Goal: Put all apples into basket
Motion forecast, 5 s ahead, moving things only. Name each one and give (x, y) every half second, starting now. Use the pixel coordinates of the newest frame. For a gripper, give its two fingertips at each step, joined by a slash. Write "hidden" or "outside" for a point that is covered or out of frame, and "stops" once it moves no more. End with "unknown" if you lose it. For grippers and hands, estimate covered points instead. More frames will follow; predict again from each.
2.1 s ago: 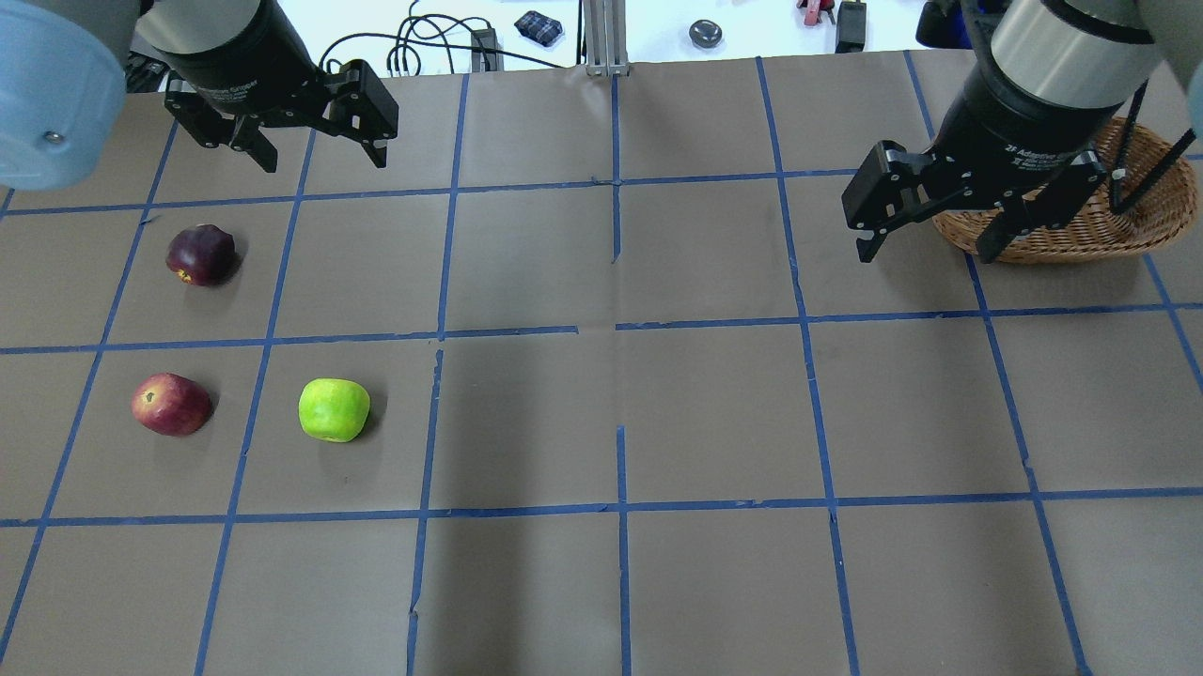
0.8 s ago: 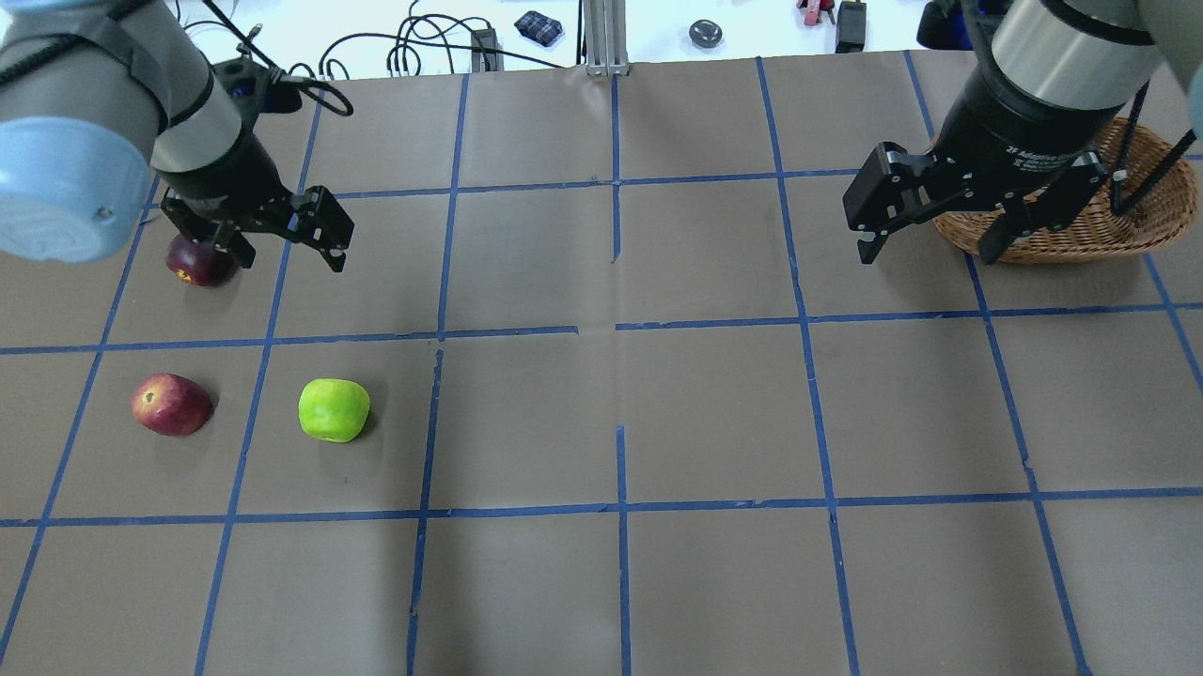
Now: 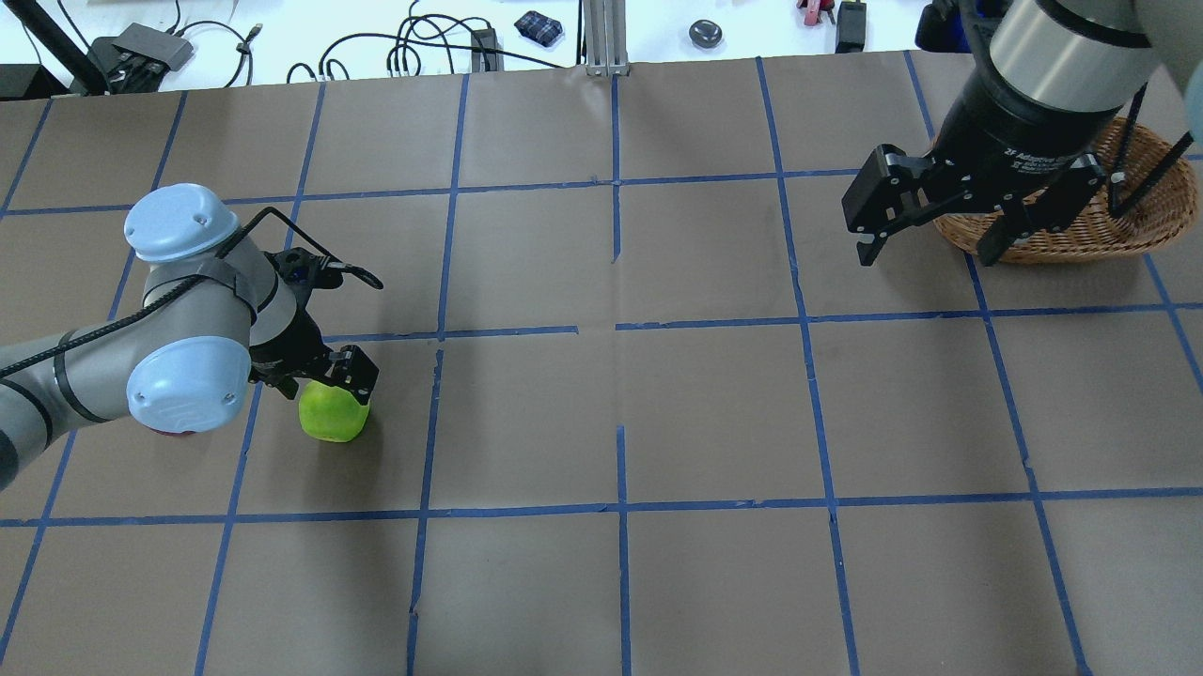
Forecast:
green apple: (335, 409) (338, 409) (382, 355) (514, 321) (608, 321) (618, 325) stops
robot's left gripper: (299, 393)/(366, 397) (314, 403)/(370, 407) (344, 347)/(402, 340) (497, 309)/(552, 288) (591, 334)/(642, 310) (563, 315)/(625, 289) (371, 304)/(443, 293) (168, 347)/(237, 355) (103, 372)/(166, 387) (137, 385)/(193, 402) (158, 391)/(209, 406)
robot's right gripper: (866, 256)/(975, 258) (866, 257)/(976, 258) (866, 257)/(976, 258) (866, 257)/(976, 258) (858, 255)/(964, 256) (853, 232)/(955, 233) (810, 218)/(903, 218) (670, 237)/(749, 230) (607, 282)/(676, 272) (589, 313)/(655, 305) (592, 325)/(657, 319)

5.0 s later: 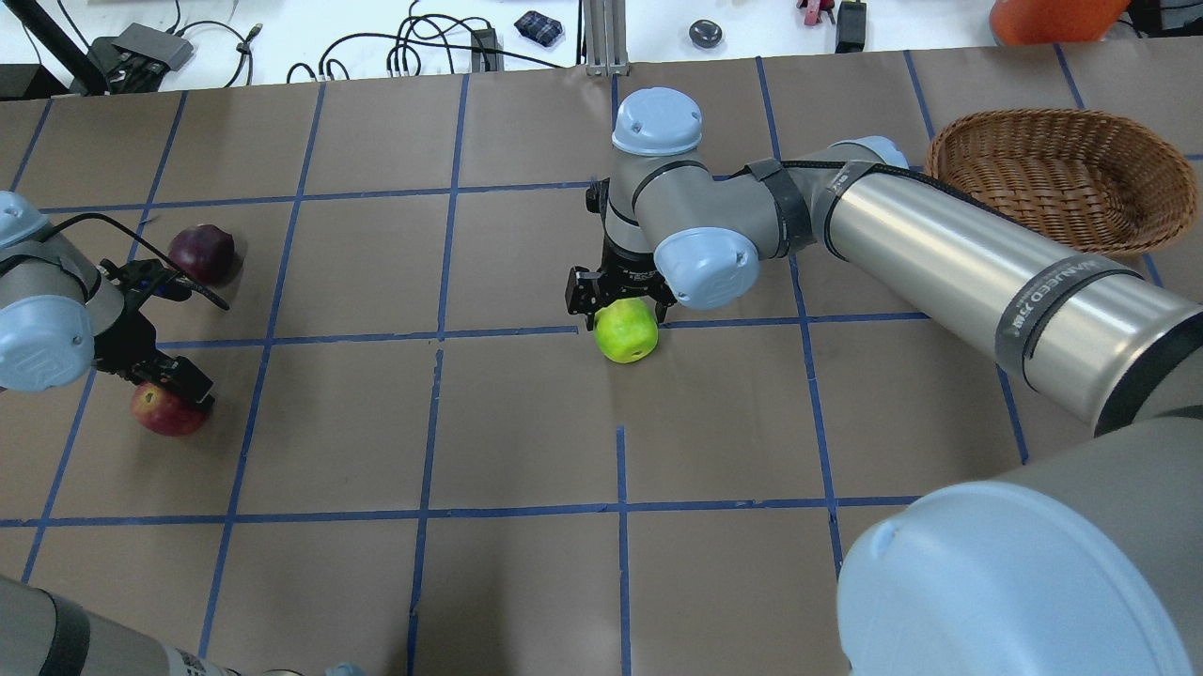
green apple: (626, 329) (641, 322) (707, 247) (949, 161) (1111, 146) (1132, 174) (1131, 189) (1132, 193) (1135, 195) hidden (1135, 195)
red apple: (171, 404) (178, 390) (290, 364) (462, 344) (586, 343) (604, 341) stops
robot's left gripper: (158, 391)/(210, 406) (165, 381)/(209, 393) (260, 355)/(312, 354) (433, 338)/(486, 323) (565, 339)/(615, 321) (573, 334)/(636, 310) (472, 292)/(539, 274) (293, 241)/(361, 242) (193, 222)/(257, 236) (143, 221)/(202, 237) (164, 236)/(218, 250)
robot's right gripper: (592, 325)/(656, 319) (607, 322)/(663, 314) (646, 257)/(705, 251) (899, 142)/(967, 138) (1068, 147)/(1137, 132) (1091, 180)/(1153, 165) (1086, 189)/(1156, 171) (1083, 155)/(1157, 134) (892, 139)/(969, 123) (649, 215)/(724, 215) (580, 272)/(649, 275)

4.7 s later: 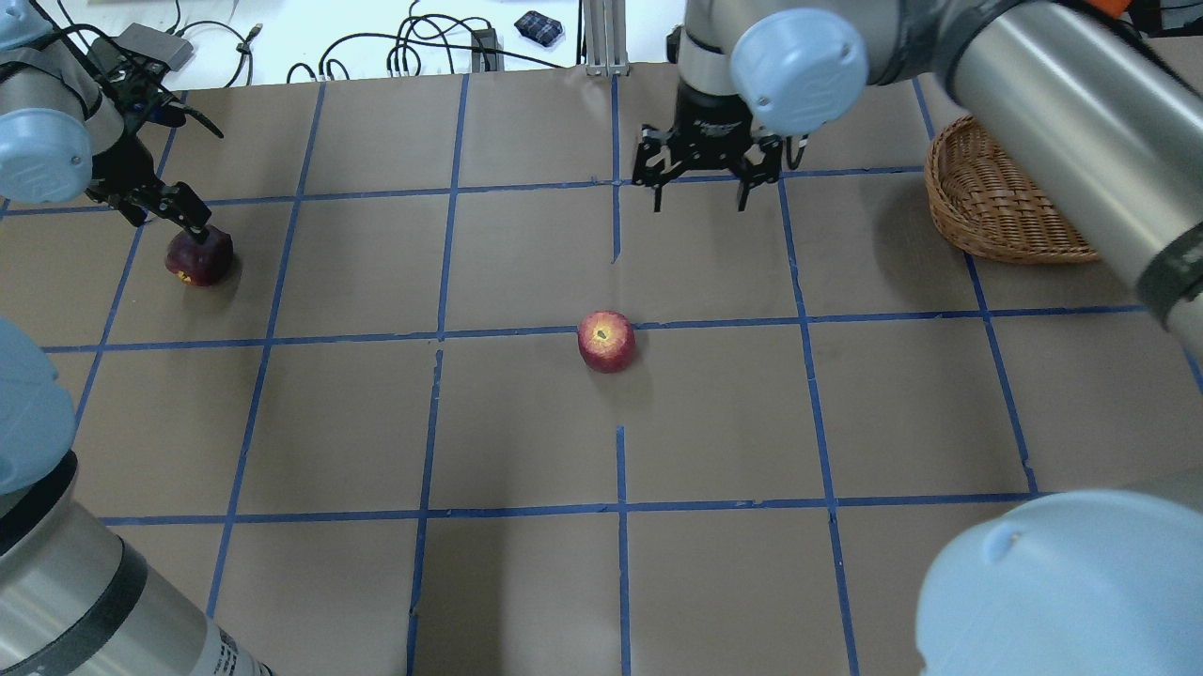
red apple: (605, 340) (605, 340) (609, 342) (613, 344) (642, 290) (804, 185) (987, 144) (1040, 171) (1064, 195) stops
dark purple apple: (201, 253) (201, 253) (224, 248) (249, 242) (351, 246) (482, 264) (605, 315) (613, 338) stops
robot's left gripper: (147, 222)/(205, 237) (172, 246)/(225, 258) (181, 251)/(224, 262) (228, 242)/(273, 246) (329, 248)/(381, 242) (474, 259)/(527, 246) (582, 325)/(632, 308) (584, 333)/(645, 309) (539, 294)/(609, 270) (418, 277)/(509, 263) (310, 266)/(413, 262)
robot's right gripper: (608, 246)/(681, 247) (571, 288)/(639, 291) (572, 314)/(638, 316) (584, 348)/(646, 350) (611, 292)/(666, 297) (786, 164)/(844, 179) (960, 146)/(1022, 151) (1005, 179)/(1062, 179) (1029, 204)/(1085, 203) (1040, 197)/(1110, 196) (976, 162)/(1051, 164)

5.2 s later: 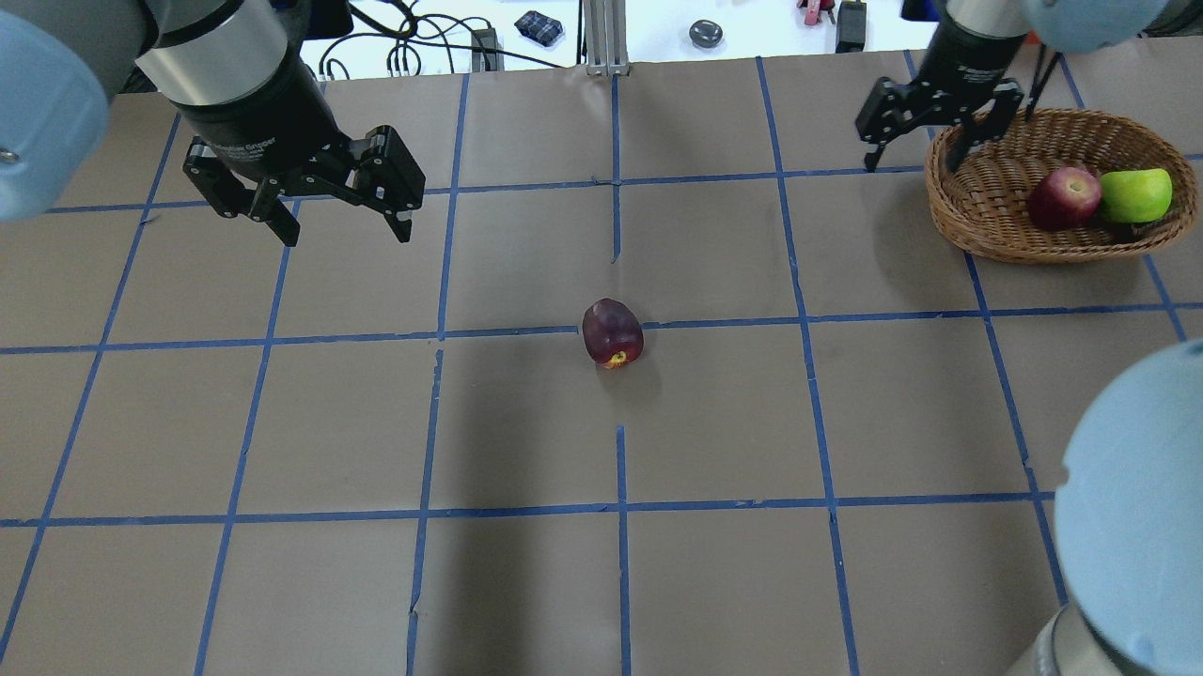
dark purple apple: (613, 332) (613, 332) (613, 332) (613, 332) (618, 336) (623, 333) (774, 188) (945, 138) (995, 155) (997, 167) (989, 172)
robot's left gripper: (302, 241)/(404, 236) (298, 209)/(399, 203) stops
robot's right gripper: (877, 168)/(952, 169) (662, 244)/(736, 230) (597, 304)/(664, 287) (588, 330)/(653, 314) (588, 340)/(650, 324) (601, 324)/(649, 315) (737, 187)/(791, 190) (923, 132)/(981, 131) (960, 158)/(1014, 155) (973, 176)/(1026, 172) (978, 168)/(1047, 164)

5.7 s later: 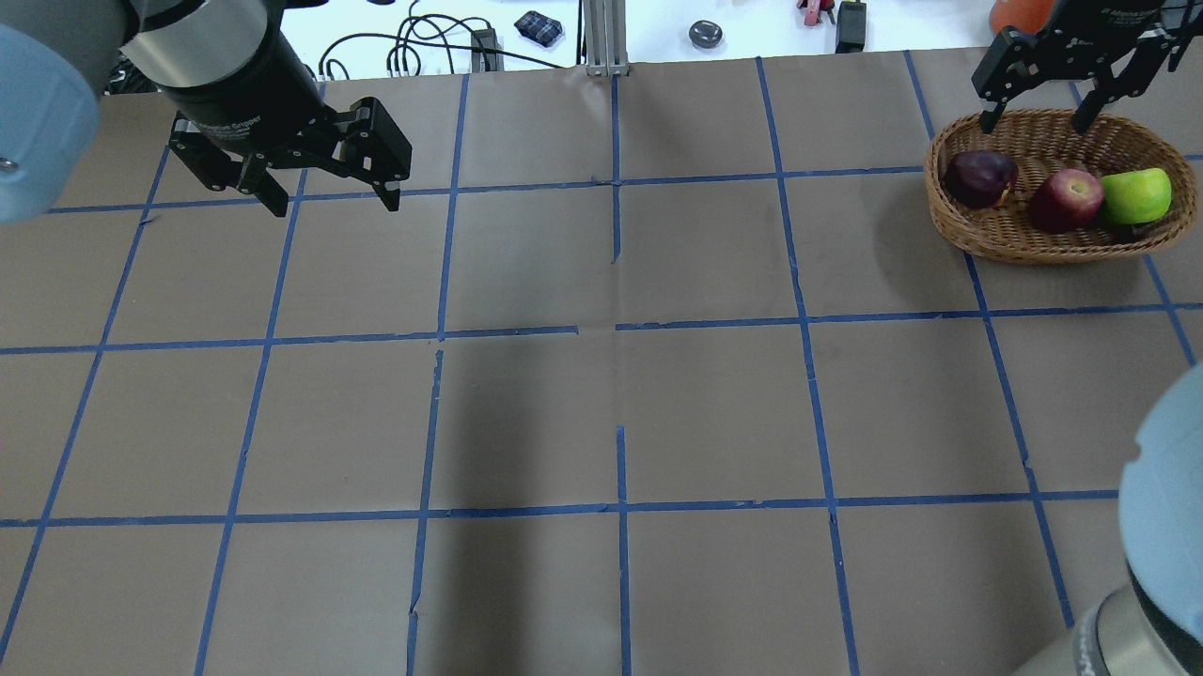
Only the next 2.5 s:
robot's right gripper: (985, 131)/(1072, 132) (934, 195)/(1039, 203) (853, 240)/(960, 246) (850, 251)/(956, 257) stops

